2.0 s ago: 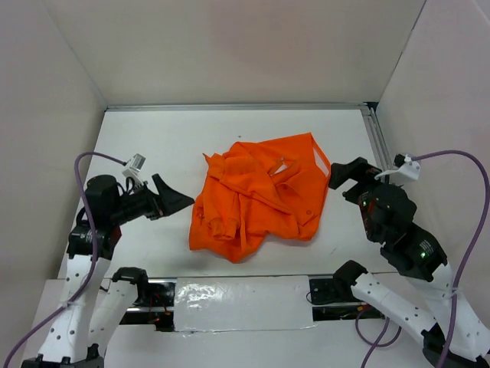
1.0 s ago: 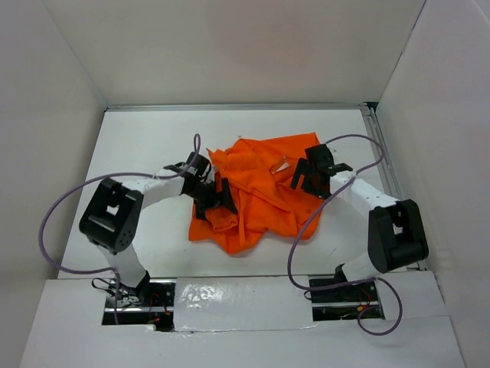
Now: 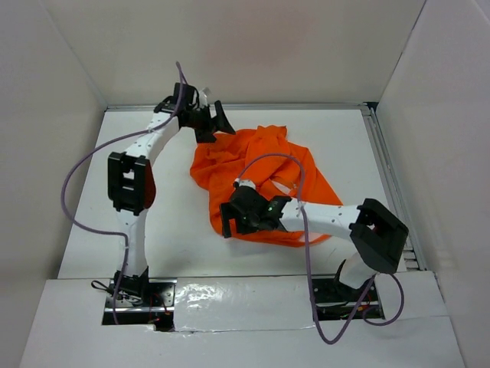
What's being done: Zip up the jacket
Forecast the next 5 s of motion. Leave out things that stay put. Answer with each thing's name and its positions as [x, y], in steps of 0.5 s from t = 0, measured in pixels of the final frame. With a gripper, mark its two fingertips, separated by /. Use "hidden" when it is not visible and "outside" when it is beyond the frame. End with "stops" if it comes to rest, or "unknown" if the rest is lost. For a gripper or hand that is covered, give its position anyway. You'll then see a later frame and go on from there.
orange zip jacket: [265, 186] [264, 186] [266, 186] [267, 184] [263, 181] [261, 179] [262, 181] [265, 183] [266, 184] [270, 189] [266, 196]
robot's left gripper: [217, 141]/[234, 132] [209, 190]/[228, 184] [228, 232]/[247, 230] [215, 203]/[233, 195] [206, 191]/[221, 182] [219, 201]/[233, 200] [249, 221]/[271, 223] [250, 226]/[274, 225] [259, 226]/[259, 226] [209, 201]/[209, 201] [199, 242]/[199, 242]
robot's right gripper: [224, 232]/[248, 227] [281, 186]/[304, 193] [291, 189]/[312, 198] [287, 185]/[298, 189] [272, 189]/[281, 192] [274, 179]/[275, 179] [283, 182]/[284, 182] [292, 181]/[293, 182] [296, 185]/[297, 186] [317, 172]/[318, 173] [251, 247]/[252, 246]

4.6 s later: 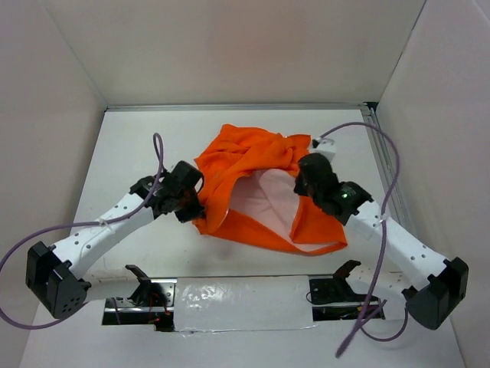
orange zip jacket: [269, 190] [265, 198] [262, 204] [262, 205] [264, 202] [271, 192] [273, 196] [273, 199] [272, 200] stops
robot's left gripper: [202, 215]/[202, 215] [199, 248]/[199, 248] [191, 254]/[209, 248] [199, 254]/[224, 251] [214, 252]/[229, 251] [223, 219]/[223, 219] [222, 225]/[222, 225] [215, 231]/[217, 230] [211, 236]/[213, 236] stops
robot's right gripper: [298, 180]/[299, 181] [246, 259]/[256, 254] [241, 246]/[267, 241] [261, 235]/[286, 237] [275, 231]/[280, 232] [291, 208]/[294, 209] [287, 234]/[293, 236] [275, 209]/[293, 214] [266, 196]/[270, 198] [286, 186]/[286, 186] [276, 172]/[276, 172]

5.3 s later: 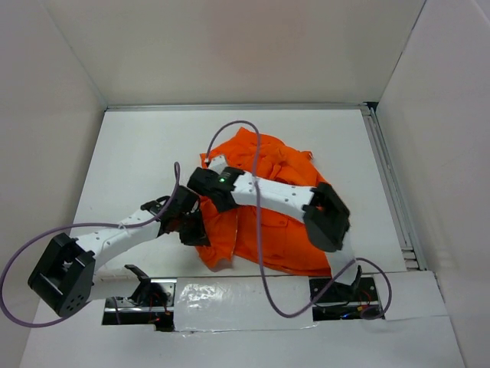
orange zip jacket: [267, 203] [266, 204] [267, 204] [269, 200] [278, 186] [278, 195] [276, 196] [272, 197] [271, 192] [272, 177] [273, 174]
robot's left gripper: [207, 244]/[209, 243] [207, 242]/[209, 242] [206, 240]/[208, 239] [209, 226]/[211, 225] [229, 198]/[230, 198] [222, 203]/[223, 202] [216, 207]/[217, 207] [203, 221]/[220, 217] [198, 231]/[219, 226] stops
robot's right gripper: [229, 205]/[243, 199] [247, 217]/[264, 215] [260, 224]/[260, 224] [293, 220]/[293, 220] [290, 196]/[290, 196] [267, 236]/[267, 236] [269, 239]/[295, 243] [286, 247]/[310, 259] [294, 217]/[318, 226] [302, 192]/[325, 196] [279, 193]/[305, 196]

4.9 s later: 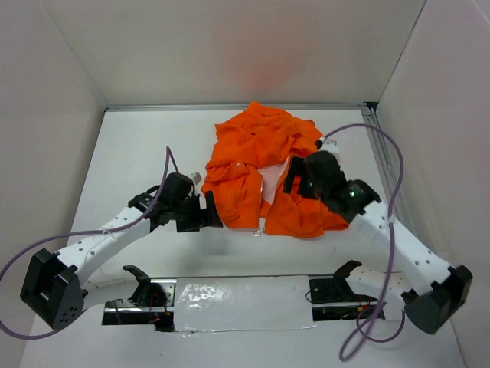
robot's left gripper: [200, 229]/[222, 224] [199, 236]/[221, 232] [200, 237]/[222, 233] [200, 238]/[222, 234] [200, 238]/[222, 234] [200, 239]/[222, 235] [213, 231]/[235, 228] [232, 224]/[257, 223] [233, 230]/[256, 227] [242, 230]/[249, 228] [249, 225]/[249, 225]
robot's right gripper: [285, 183]/[311, 188] [261, 228]/[286, 231] [265, 227]/[282, 230] [263, 225]/[280, 228] [266, 225]/[281, 228] [270, 226]/[274, 226] [275, 229]/[275, 229] [282, 226]/[282, 226] [284, 229]/[284, 229] [285, 231]/[285, 231] [279, 228]/[279, 228]

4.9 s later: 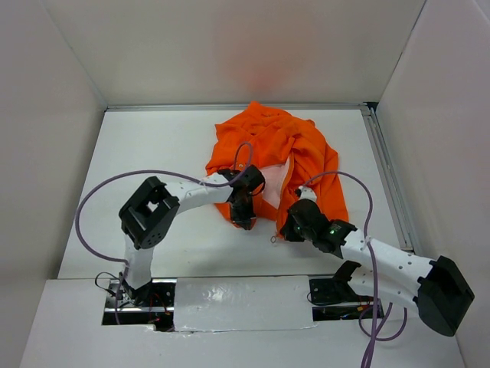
robot's left gripper: [248, 228]/[248, 228] [258, 206]/[258, 206] [260, 216]/[260, 216] [260, 215]/[260, 215] [261, 219]/[261, 219] [260, 219]/[260, 219] [260, 217]/[260, 217] [261, 217]/[261, 217] [261, 217]/[261, 217] [261, 217]/[261, 217] [260, 221]/[260, 221]
robot's right gripper: [282, 231]/[282, 231] [271, 214]/[271, 214] [269, 218]/[269, 218] [269, 218]/[269, 218] [269, 218]/[269, 218] [270, 219]/[270, 219] [269, 224]/[269, 224] [268, 222]/[268, 222] [269, 219]/[269, 219] [270, 216]/[270, 216] [269, 214]/[269, 214]

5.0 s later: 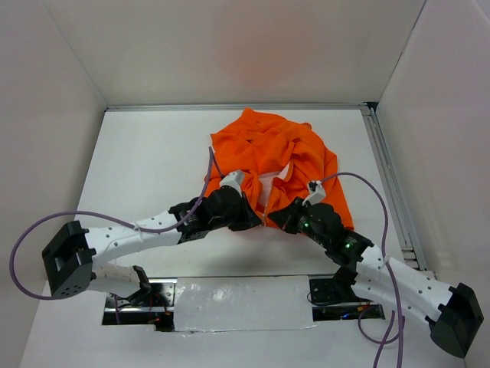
orange zip jacket: [277, 172] [275, 176] [274, 178] [273, 179] [274, 178] [276, 178] [276, 178] [276, 178] [275, 179] [272, 182] [271, 183]
robot's left gripper: [260, 221]/[260, 221] [257, 229]/[257, 229] [254, 234]/[254, 234] [254, 226]/[254, 226] [260, 217]/[260, 217] [262, 217]/[262, 217] [262, 217]/[262, 217] [261, 218]/[261, 218] [258, 222]/[258, 222] [252, 229]/[252, 229] [251, 232]/[251, 232]
robot's right gripper: [269, 214]/[269, 214] [268, 214]/[268, 214] [266, 219]/[267, 219] [258, 227]/[276, 224] [254, 232]/[270, 229] [253, 225]/[263, 224] [257, 222]/[262, 221] [261, 221]/[261, 221] [260, 224]/[260, 224] stops

